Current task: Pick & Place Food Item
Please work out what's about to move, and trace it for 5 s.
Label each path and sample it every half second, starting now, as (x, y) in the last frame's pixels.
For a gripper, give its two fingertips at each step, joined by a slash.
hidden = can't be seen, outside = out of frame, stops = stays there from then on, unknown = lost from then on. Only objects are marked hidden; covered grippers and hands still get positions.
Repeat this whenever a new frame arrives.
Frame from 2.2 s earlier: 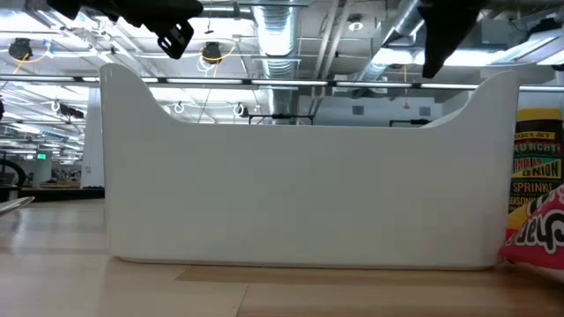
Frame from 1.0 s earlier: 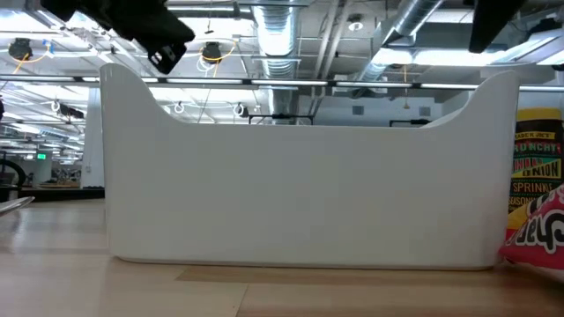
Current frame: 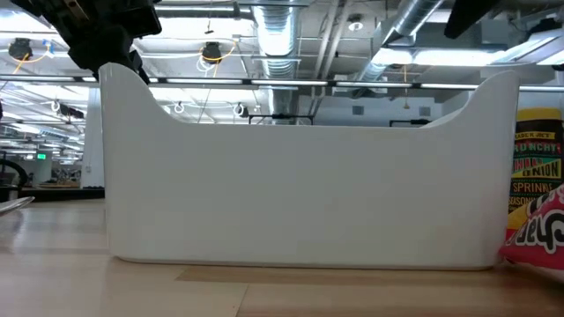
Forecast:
robot's left gripper: (149, 96)/(149, 96) (152, 125)/(152, 125) (151, 164)/(150, 164) (154, 167)/(151, 163) (154, 168)/(154, 162) (149, 191)/(149, 186) (142, 204)/(143, 197) (144, 206)/(144, 198) (149, 204)/(149, 196) (149, 204)/(149, 200) (150, 202)/(150, 201)

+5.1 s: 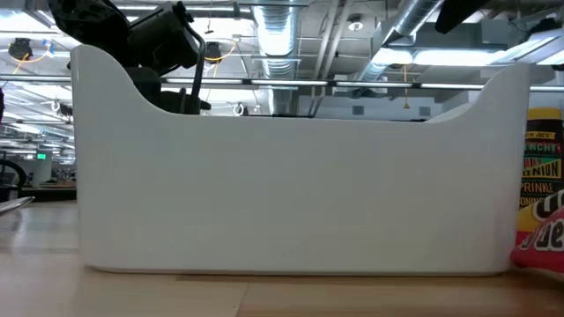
white plastic bin: (300, 179) (300, 179) (300, 179) (300, 179) (300, 179) (300, 179) (298, 178) (296, 176) (286, 171) (277, 172) (277, 160)
teal plastic utensil: hidden hidden hidden (252, 68) (219, 20) (227, 26) (268, 50) (313, 64) (323, 67) (326, 80) hidden
robot's left gripper: (150, 202)/(150, 201) (168, 199)/(168, 199) (199, 144)/(199, 144) (203, 93)/(203, 93) (191, 29)/(191, 29) (198, 50)/(198, 50) (211, 109)/(211, 109) (219, 123)/(219, 123) (220, 124)/(220, 124) (224, 126)/(224, 126) (222, 130)/(221, 130)

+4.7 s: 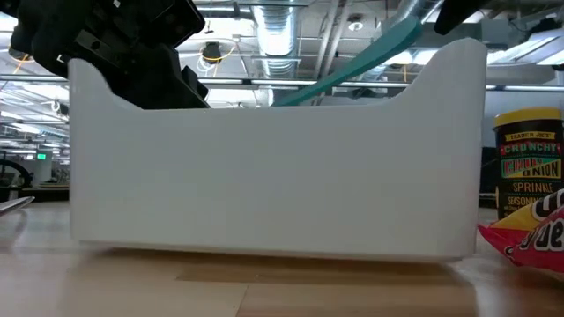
white plastic bin: (279, 166) (277, 157) (274, 181) (274, 181) (274, 181) (274, 181) (274, 181) (274, 181) (277, 181) (290, 183) (293, 183)
robot's left gripper: (222, 130)/(222, 129) (222, 131)/(220, 129) (231, 95)/(227, 92) (215, 79)/(215, 79) (210, 150)/(210, 150) (201, 155)/(201, 155) (202, 152)/(202, 152) stops
robot's right gripper: (439, 33)/(439, 33) (439, 33)/(439, 33) (439, 33)/(439, 33) (438, 32)/(438, 32) (414, 12)/(414, 12) (396, 52)/(396, 52) (379, 83)/(379, 83) (374, 123)/(374, 123) (372, 127)/(372, 128) (366, 136)/(366, 136) (365, 136)/(365, 136)

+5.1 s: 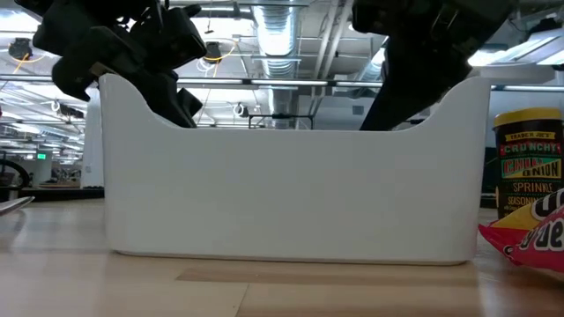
robot's left gripper: (205, 150)/(205, 150) (215, 126)/(215, 126) (221, 60)/(221, 60) (221, 56)/(221, 56) stops
robot's right gripper: (364, 135)/(364, 135) (349, 99)/(349, 99) (347, 68)/(347, 68) (396, 55)/(396, 55) (440, 68)/(440, 68) (491, 93)/(491, 93) (509, 86)/(509, 86) (496, 58)/(496, 58) (506, 36)/(506, 36) (536, 61)/(536, 61) (523, 66)/(523, 66)

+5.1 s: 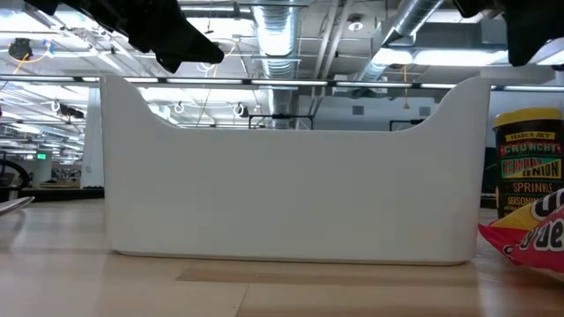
robot's right gripper: (518, 62)/(518, 64) (519, 92)/(528, 105) (508, 101)/(519, 114) (508, 109)/(519, 120) (514, 137)/(522, 141) (508, 133)/(516, 141) (512, 130)/(520, 140) (508, 128)/(516, 139) (509, 127)/(517, 139) (512, 125)/(518, 138) (516, 125)/(520, 138)

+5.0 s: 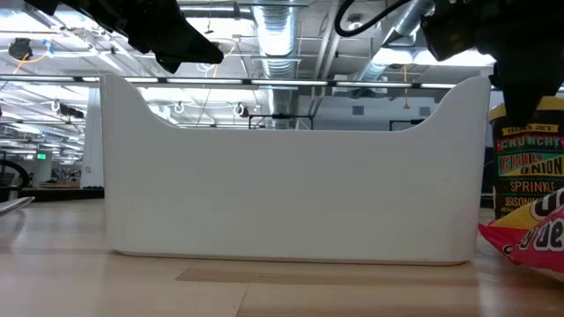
seasoning jar with yellow lid: (530, 167) (530, 167) (530, 167) (530, 161) (529, 154) (502, 113) (419, 73) (374, 67) (402, 94) (415, 116) (413, 135)
robot's right gripper: (516, 125)/(520, 138) (518, 125)/(520, 137) (518, 126)/(520, 137) (518, 126)/(520, 137) (518, 118)/(520, 131) (494, 71)/(496, 92) (416, 39)/(422, 58) (362, 45)/(373, 57) (390, 75)/(403, 79) (401, 103)/(414, 103) (400, 124)/(413, 123)

